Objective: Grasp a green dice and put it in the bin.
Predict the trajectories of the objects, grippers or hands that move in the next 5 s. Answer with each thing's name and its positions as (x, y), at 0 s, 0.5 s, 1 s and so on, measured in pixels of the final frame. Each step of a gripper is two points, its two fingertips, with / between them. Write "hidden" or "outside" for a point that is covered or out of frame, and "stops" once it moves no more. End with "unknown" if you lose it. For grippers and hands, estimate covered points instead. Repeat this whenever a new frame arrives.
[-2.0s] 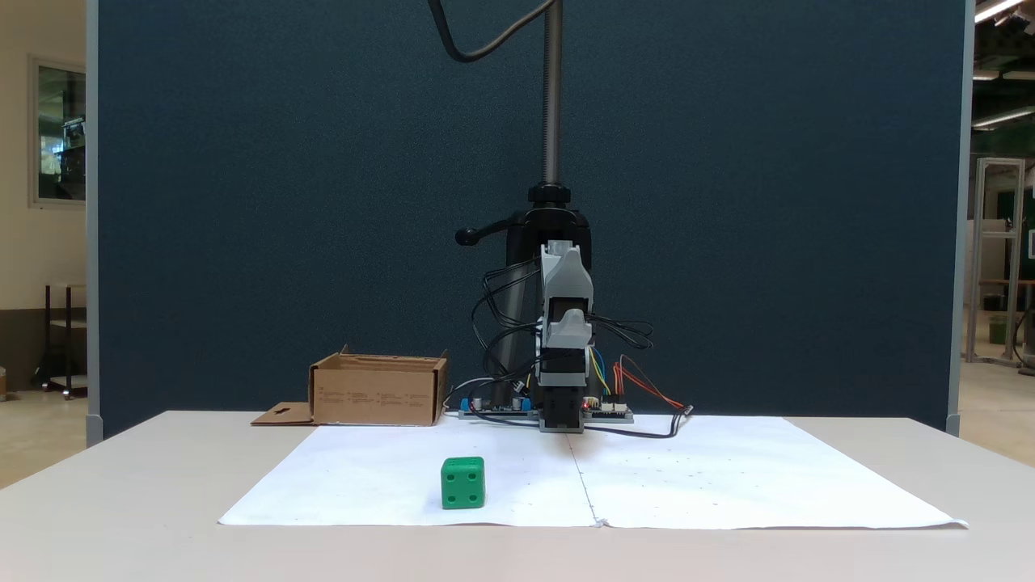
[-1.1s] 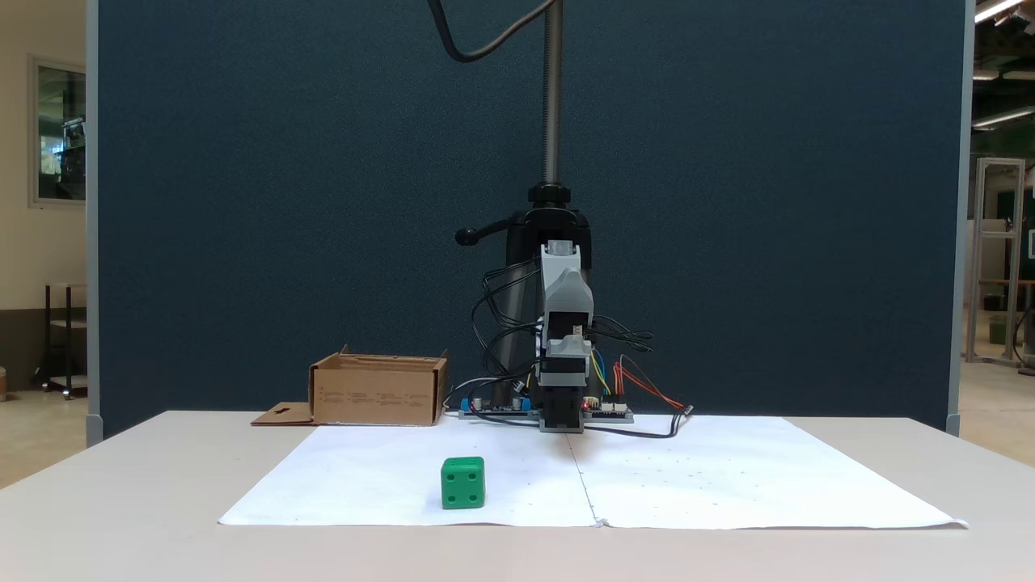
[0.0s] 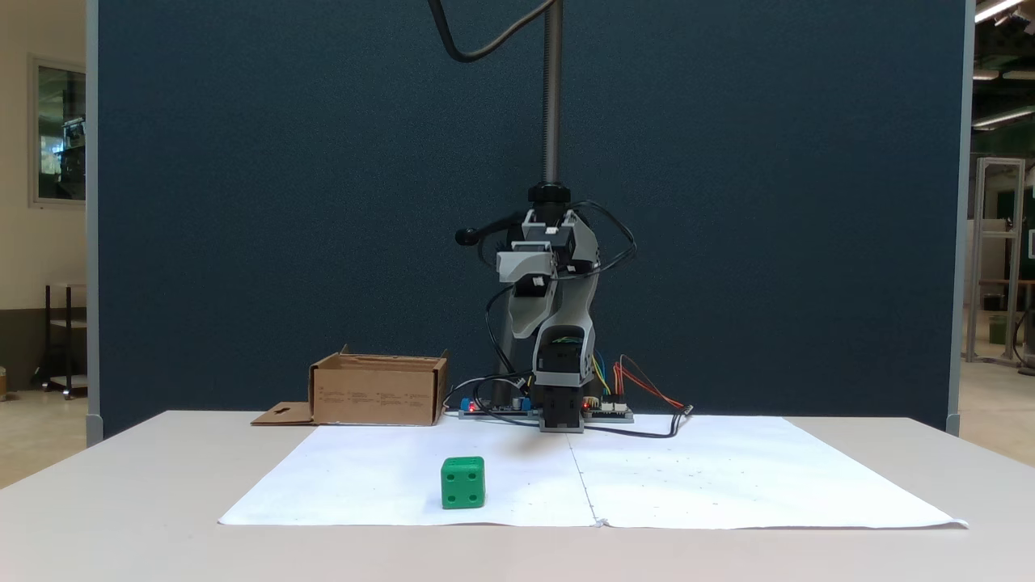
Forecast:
gripper: (509, 246)/(516, 295) (508, 243)/(519, 278) (483, 243)/(494, 274) (470, 253)/(473, 283) (458, 256)/(459, 286) (470, 282)/(468, 307) (479, 256)/(474, 290) (480, 291)/(475, 319) (474, 375)/(477, 386) (465, 400)/(471, 408) (456, 424)/(466, 428)

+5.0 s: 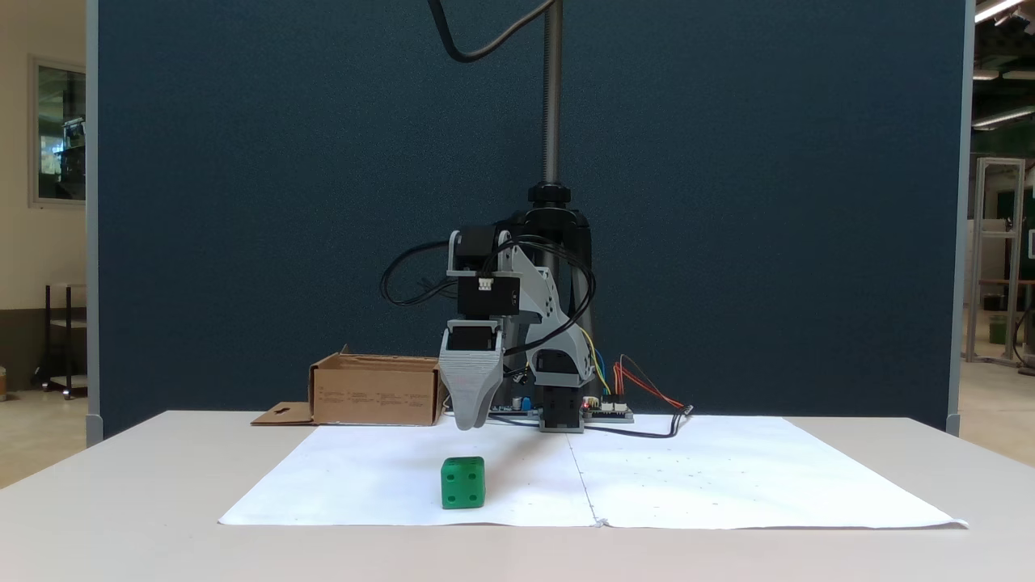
gripper: (456, 424)/(466, 428) (441, 430)/(454, 433) (444, 431)/(453, 434) (449, 437)/(453, 438) (448, 447)/(452, 446) (446, 452)/(450, 452) (450, 456)/(453, 456) (450, 483)/(453, 479) (440, 505)/(445, 499) (430, 503)/(437, 498) (431, 511)/(438, 505)

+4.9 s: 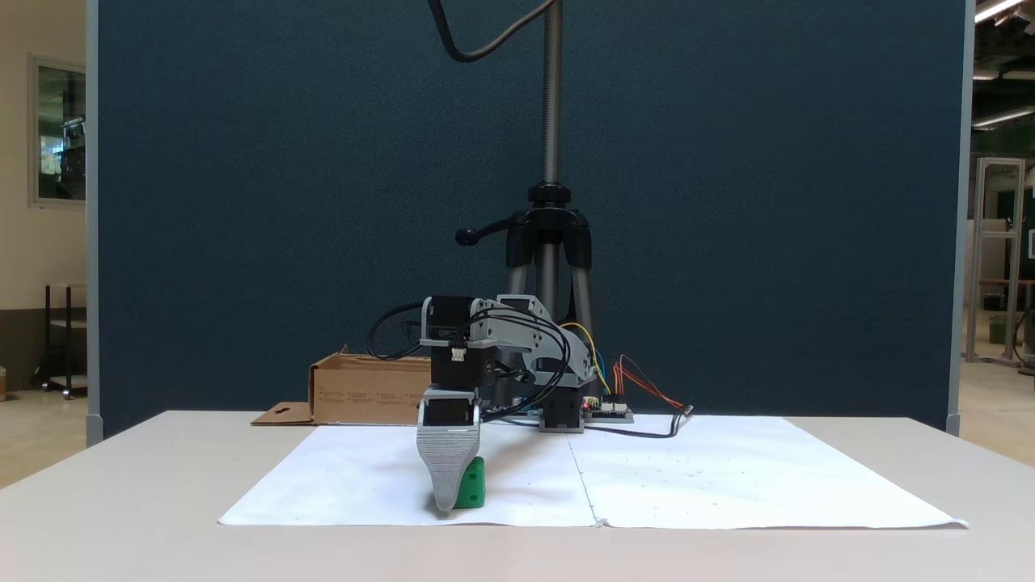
green dice: (463, 482) (463, 482) (462, 482) (461, 482) (457, 366) (407, 296) (366, 286) (384, 316) hidden hidden hidden
gripper: (431, 511)/(438, 505) (437, 512)/(442, 506) (440, 515)/(443, 510) (433, 514)/(439, 511) (427, 338)/(438, 352) (348, 289)/(368, 304) (307, 278)/(328, 291) (342, 317)/(362, 324) (327, 329)/(366, 340) (278, 275)/(315, 302) (323, 182)/(341, 239)

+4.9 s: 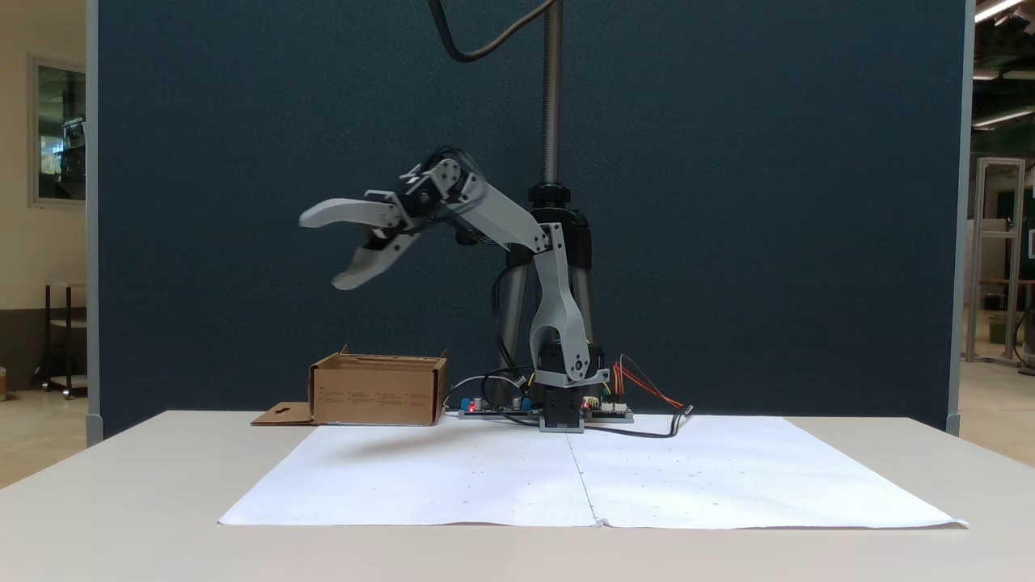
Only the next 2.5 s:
gripper: (288, 190)/(310, 243) (571, 221)/(562, 278) (591, 181)/(580, 242) (581, 190)/(572, 246) (582, 222)/(574, 273) (582, 255)/(576, 303)

